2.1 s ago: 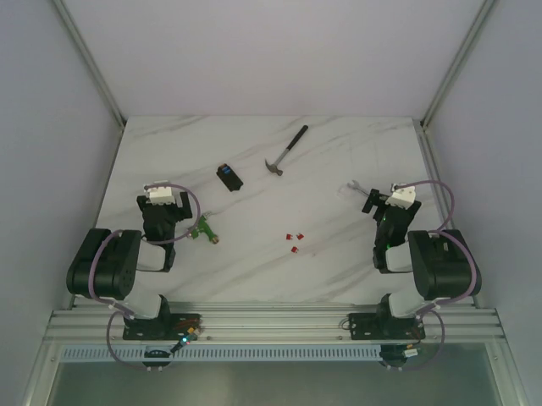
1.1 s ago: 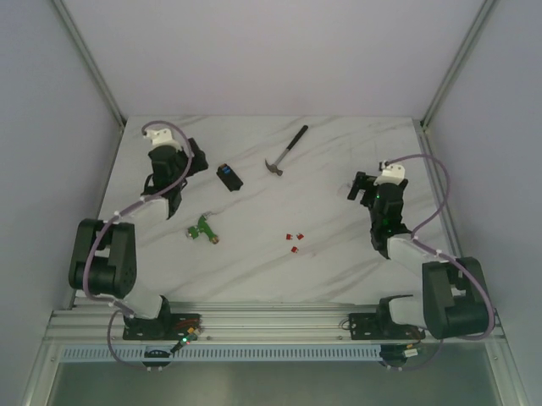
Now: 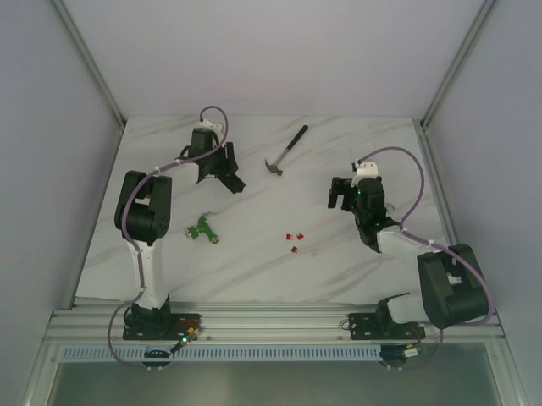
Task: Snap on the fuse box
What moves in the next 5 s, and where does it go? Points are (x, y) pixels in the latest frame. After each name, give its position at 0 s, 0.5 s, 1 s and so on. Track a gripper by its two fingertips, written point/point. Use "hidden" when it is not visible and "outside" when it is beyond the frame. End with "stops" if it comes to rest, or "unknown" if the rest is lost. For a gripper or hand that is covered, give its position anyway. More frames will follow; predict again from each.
black fuse box: (231, 180) (250, 199) (263, 211) (263, 213) (262, 214) (254, 217) (253, 222) stops
robot's left gripper: (223, 168)/(238, 168) (238, 189)/(253, 188) (245, 207)/(263, 209) (249, 196)/(264, 211) (259, 202)/(269, 216) (248, 207)/(260, 216) (245, 218)/(261, 225) (239, 212)/(262, 218) (225, 211)/(250, 211) (208, 212)/(233, 208) (207, 212)/(232, 208)
robot's right gripper: (331, 191)/(358, 190) (327, 191)/(353, 189) (321, 195)/(347, 191) (318, 200)/(343, 194) (318, 201)/(343, 195) (315, 202)/(341, 197) (304, 211)/(330, 204) (296, 227)/(320, 217) (292, 244)/(308, 233) (287, 249)/(296, 240) (288, 252)/(293, 245)

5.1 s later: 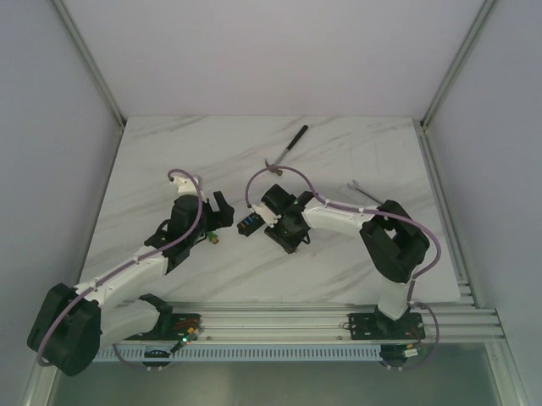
robot's left gripper: (207, 212)/(232, 208) (207, 212)/(232, 209) (213, 212)/(237, 211) (234, 216)/(255, 220) (258, 218)/(275, 228) (271, 215)/(281, 221) (278, 213)/(283, 217) (281, 214)/(283, 216) (283, 215)/(283, 215) (282, 217)/(282, 217) (272, 216)/(272, 216)
robot's right gripper: (288, 252)/(293, 245) (291, 252)/(295, 246) (289, 248)/(293, 244) (285, 225)/(290, 222) (279, 208)/(285, 206) (279, 207)/(285, 206) (278, 208)/(283, 207) (278, 209)/(283, 209) (278, 211)/(283, 210) (276, 209)/(290, 207) (280, 224)/(300, 203)

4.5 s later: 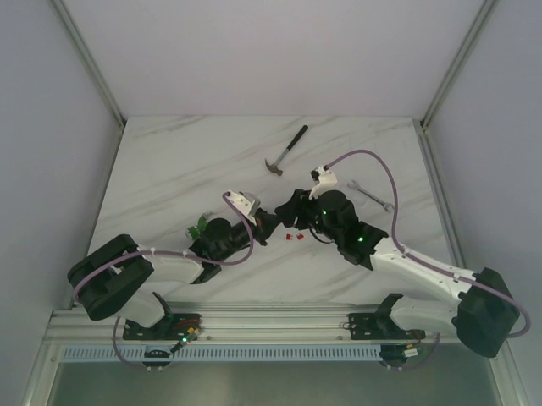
black fuse box: (253, 222) (253, 222) (253, 222) (253, 222) (253, 222) (253, 222) (253, 222) (253, 222) (259, 228) (270, 243) (273, 249)
robot's left gripper: (283, 217)/(283, 217) (272, 215)/(272, 215) (282, 229)/(282, 229) (284, 235)/(284, 235) (286, 237)/(286, 237) (286, 237)/(286, 237) (256, 210)/(272, 226) (239, 212)/(260, 223) (254, 219)/(265, 227) (269, 238)/(278, 250) (253, 232)/(271, 242)
robot's right gripper: (276, 209)/(289, 207) (279, 223)/(300, 203) (284, 230)/(289, 212) (285, 234)/(286, 225) (284, 234)/(285, 231) (284, 235)/(285, 233) (288, 222)/(289, 221) (293, 216)/(294, 215) (293, 215)/(294, 214) (294, 220)/(295, 219) (287, 233)/(289, 232)

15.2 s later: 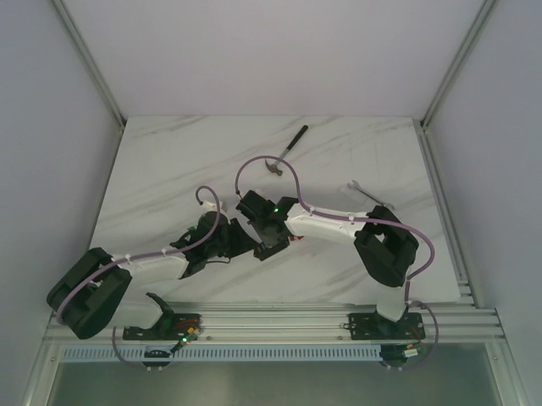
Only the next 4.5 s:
black fuse box: (273, 249) (273, 250) (274, 250) (274, 250) (274, 250) (274, 250) (274, 250) (276, 249) (278, 243) (281, 237)
robot's left gripper: (251, 246)/(257, 243) (247, 249)/(255, 246) (247, 252)/(257, 249) (242, 253)/(257, 260) (247, 247)/(261, 259) (255, 245)/(267, 258) (259, 246)/(269, 258) (262, 246)/(270, 257) (264, 240)/(273, 250) (267, 233)/(276, 243)
robot's right gripper: (272, 242)/(273, 241) (273, 244)/(279, 241) (274, 240)/(277, 239) (274, 239)/(277, 237) (275, 240)/(279, 238) (275, 241)/(279, 239) (273, 242)/(276, 241) (276, 242)/(278, 241) (278, 235)/(280, 234) (281, 230)/(284, 229)

